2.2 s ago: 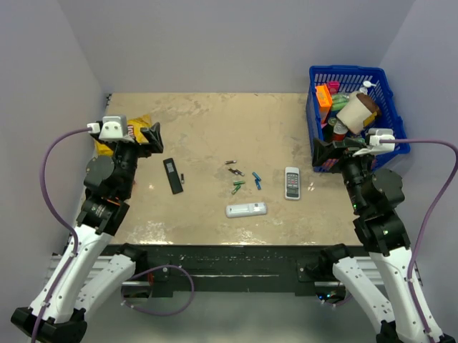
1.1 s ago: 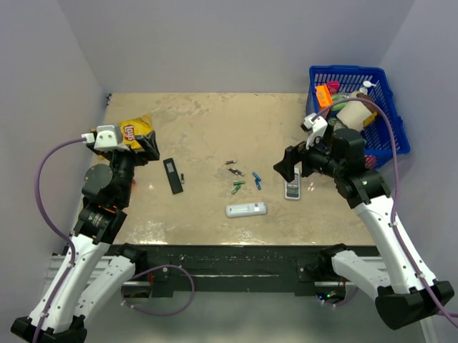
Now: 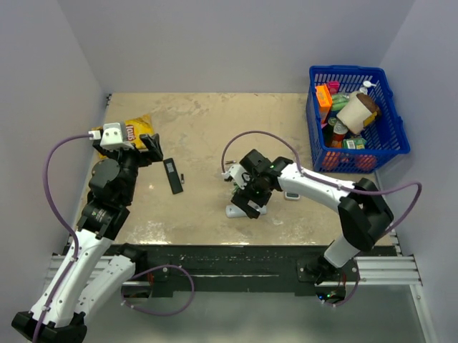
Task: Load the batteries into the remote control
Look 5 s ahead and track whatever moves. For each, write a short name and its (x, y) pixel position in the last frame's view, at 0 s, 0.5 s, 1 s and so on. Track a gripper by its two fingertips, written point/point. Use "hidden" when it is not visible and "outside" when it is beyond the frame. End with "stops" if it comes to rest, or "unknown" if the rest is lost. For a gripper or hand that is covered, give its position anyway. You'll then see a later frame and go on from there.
white remote control: (246, 209) (246, 211) (242, 212) (233, 209) (230, 209) (233, 212) (232, 209) (227, 198) (224, 179) (226, 149) (226, 149)
robot's left gripper: (127, 137)/(157, 134) (126, 139)/(156, 136) (129, 140)/(158, 137) (147, 136)/(174, 137) (151, 137)/(177, 137) (145, 137)/(172, 135) (140, 138)/(167, 136) (140, 138)/(167, 136) (155, 136)/(179, 137) (192, 135)/(208, 140) (213, 141)/(227, 147)
robot's right gripper: (250, 217)/(260, 197) (249, 224)/(256, 206) (251, 222)/(255, 211) (233, 210)/(237, 200) (236, 217)/(240, 207) (240, 218)/(244, 209) (234, 221)/(239, 206) (232, 218)/(236, 207) (222, 179)/(229, 169) (221, 156)/(231, 148) (223, 153)/(233, 146)

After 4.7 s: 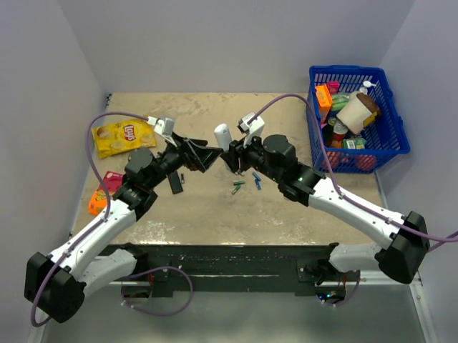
white remote control: (227, 146) (226, 151) (228, 153) (227, 154) (216, 153) (218, 154) (218, 155) (218, 155) (218, 156) (216, 156) (212, 157)
robot's left gripper: (207, 142)/(222, 148) (215, 141)/(228, 144) (224, 145)/(234, 149) (225, 147)/(229, 149) (217, 145)/(222, 149) (220, 150)/(225, 154) (219, 150)/(224, 154) (218, 150)/(223, 155) (209, 148)/(224, 161) (211, 153)/(225, 166) (214, 155)/(222, 161)
robot's right gripper: (222, 153)/(232, 146) (222, 158)/(232, 151) (224, 159)/(234, 152) (221, 164)/(238, 152) (218, 136)/(242, 124) (209, 147)/(229, 140) (211, 148)/(226, 142) (212, 147)/(223, 143) (214, 144)/(226, 139) stops

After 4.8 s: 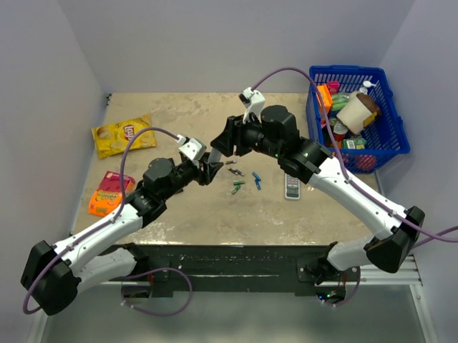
white remote control: (215, 156) (206, 157) (198, 158) (192, 159) (193, 161) (201, 160) (208, 159) stops
white battery cover: hidden hidden hidden (192, 152) (195, 154) (203, 153) (210, 152) stops
robot's left gripper: (213, 154)/(223, 162) (218, 158)/(223, 162) (205, 161)/(210, 164) (197, 163)/(203, 165) (197, 162)/(202, 165) (209, 162)/(214, 165) (214, 168)/(219, 171) stops
robot's right gripper: (213, 142)/(224, 138) (212, 142)/(223, 138) (215, 136)/(233, 131) (201, 141)/(217, 144) (194, 143)/(207, 146) (213, 160)/(225, 132) (213, 169)/(216, 143) (211, 167)/(212, 147) (211, 165)/(213, 146) stops

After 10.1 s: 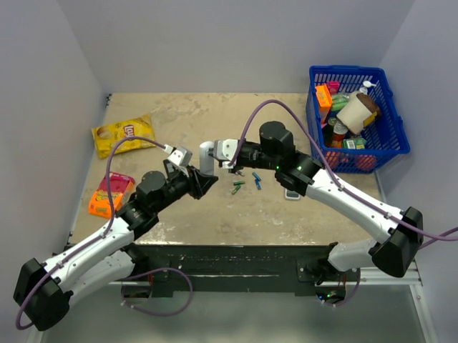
robot's right gripper: (209, 154)/(209, 151) (208, 156)/(209, 151) (205, 158)/(206, 152) (203, 157)/(204, 148) (200, 158)/(202, 145) (199, 156)/(201, 141) (200, 136)/(211, 125) (198, 145)/(213, 140) (200, 151)/(210, 148) (200, 151)/(209, 148) (198, 153)/(208, 151)

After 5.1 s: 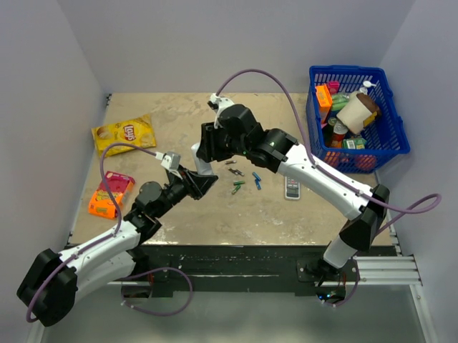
white remote control: (203, 165) (202, 165) (190, 162) (175, 159) (176, 161) (178, 162) (179, 162) (186, 165) (188, 167) (189, 169) (191, 170)
white battery cover: (203, 158) (204, 158) (226, 155) (256, 203) (258, 211) stops
robot's left gripper: (213, 174)/(217, 176) (212, 174)/(216, 175) (201, 172)/(205, 173) (184, 166)/(188, 167) (183, 169)/(188, 170) (186, 170)/(191, 170) (187, 170)/(192, 171) (195, 174)/(199, 175) (196, 175)/(200, 177) (200, 178)/(203, 180) (199, 180)/(203, 182)
robot's right gripper: (198, 154)/(208, 151) (200, 153)/(207, 151) (219, 146)/(226, 145) (251, 197)/(257, 195) (251, 208)/(260, 205) (231, 180)/(254, 173) (225, 154)/(246, 147) (235, 173)/(247, 166) (239, 183)/(247, 175) (233, 181)/(236, 175) (235, 182)/(237, 178)

